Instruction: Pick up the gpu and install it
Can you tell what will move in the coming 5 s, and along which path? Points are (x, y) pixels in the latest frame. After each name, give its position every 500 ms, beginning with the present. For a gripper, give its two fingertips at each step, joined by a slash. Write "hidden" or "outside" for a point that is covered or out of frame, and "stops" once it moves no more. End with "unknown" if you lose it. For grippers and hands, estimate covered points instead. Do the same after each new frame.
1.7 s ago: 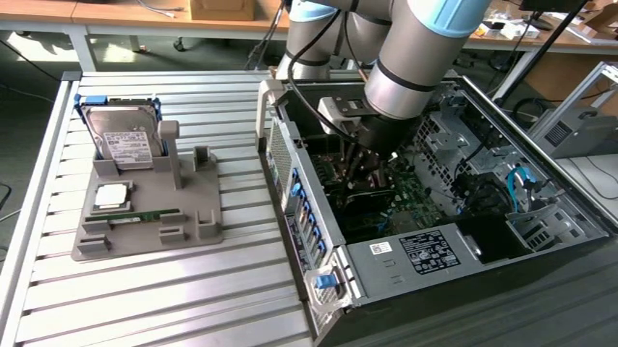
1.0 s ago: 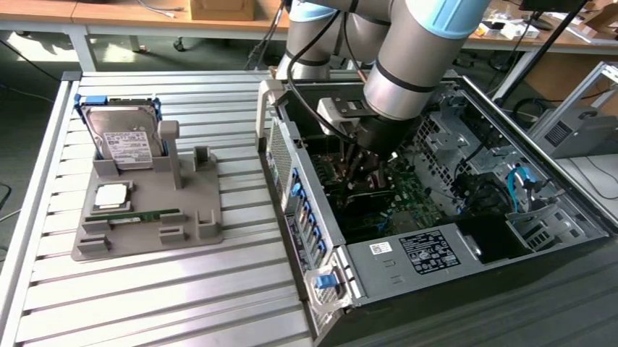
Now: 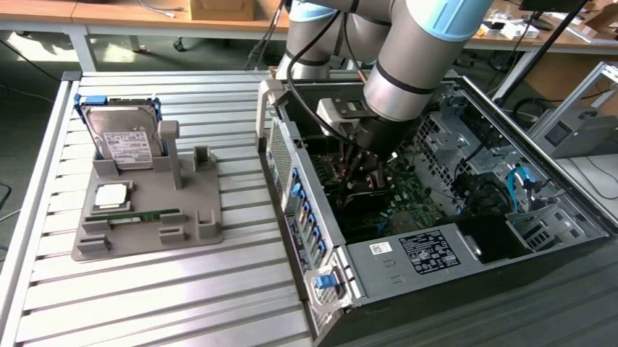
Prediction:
gripper: (342, 191)/(342, 192) (339, 187)/(339, 187) (337, 183)/(337, 183) (335, 181)/(335, 181) (337, 187)/(337, 188) (337, 187)/(337, 188) (333, 188)/(334, 188) (331, 189)/(331, 190) stops

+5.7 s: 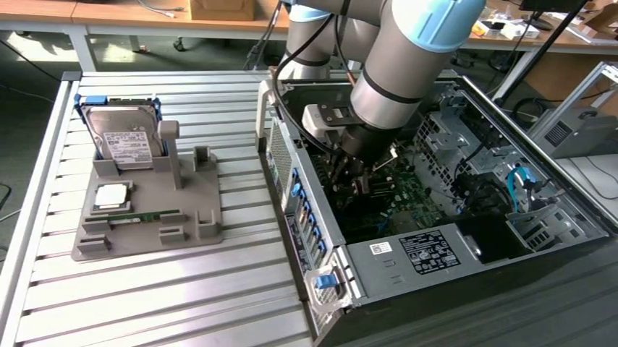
gripper: (331, 194)/(331, 194) (331, 194)/(331, 194) (332, 191)/(332, 191) (331, 189)/(331, 189) (331, 186)/(331, 186) (328, 185)/(328, 185) (322, 185)/(323, 186) (321, 187)/(321, 187) (320, 186)/(320, 186) stops

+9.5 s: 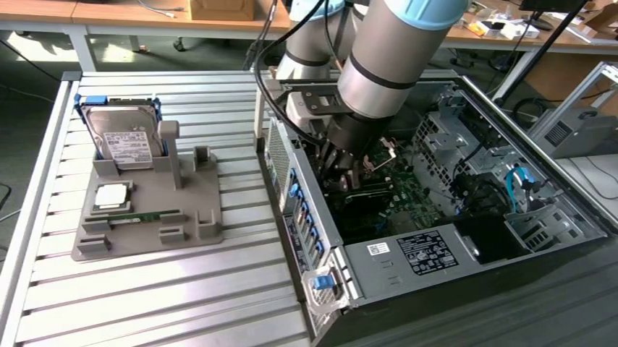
gripper: (322, 190)/(322, 190) (325, 192)/(325, 192) (326, 195)/(326, 195) (332, 195)/(332, 196) (335, 193)/(335, 193) (335, 192)/(335, 192) (335, 193)/(335, 193) (335, 195)/(335, 195) stops

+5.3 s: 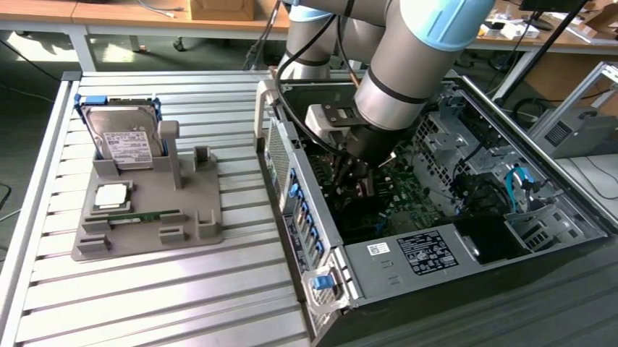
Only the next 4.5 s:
gripper: (332, 198)/(332, 198) (332, 198)/(332, 198) (332, 199)/(332, 199) (332, 199)/(332, 199) (334, 195)/(334, 195) (340, 194)/(340, 194) (353, 192)/(353, 192) (365, 190)/(365, 191) (377, 189)/(377, 189) (388, 188)/(388, 188)

